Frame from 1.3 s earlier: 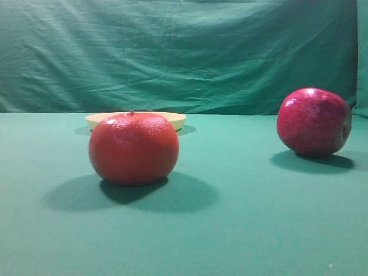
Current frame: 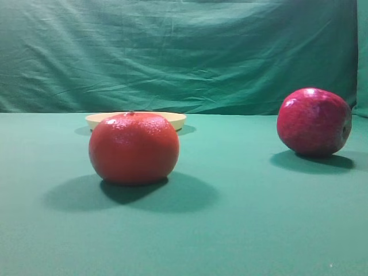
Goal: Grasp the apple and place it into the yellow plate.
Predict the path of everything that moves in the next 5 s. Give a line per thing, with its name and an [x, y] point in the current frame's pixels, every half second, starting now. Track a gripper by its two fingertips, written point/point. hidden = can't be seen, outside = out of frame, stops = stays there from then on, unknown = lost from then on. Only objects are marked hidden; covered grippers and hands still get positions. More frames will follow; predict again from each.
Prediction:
red apple: [314, 122] [314, 122] [314, 122] [314, 122] [314, 122] [314, 122] [314, 122] [269, 67] [208, 43] [149, 71] [132, 100]
black robot gripper: outside outside outside outside outside [290, 56]/[331, 66] [283, 129]/[336, 121] [242, 77]/[289, 70] [183, 54]/[227, 47] [123, 70]/[168, 63] [114, 61]/[161, 57]

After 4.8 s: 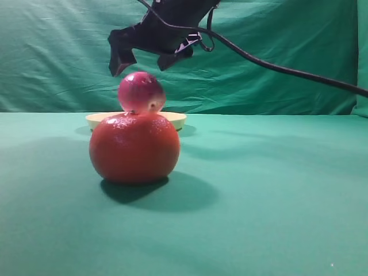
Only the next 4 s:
red apple: [141, 94] [129, 103] [126, 103] [121, 104] [123, 104] [125, 104] stops
black robot gripper: [114, 74]/[162, 68] [114, 56]/[160, 53] outside outside outside outside outside outside outside

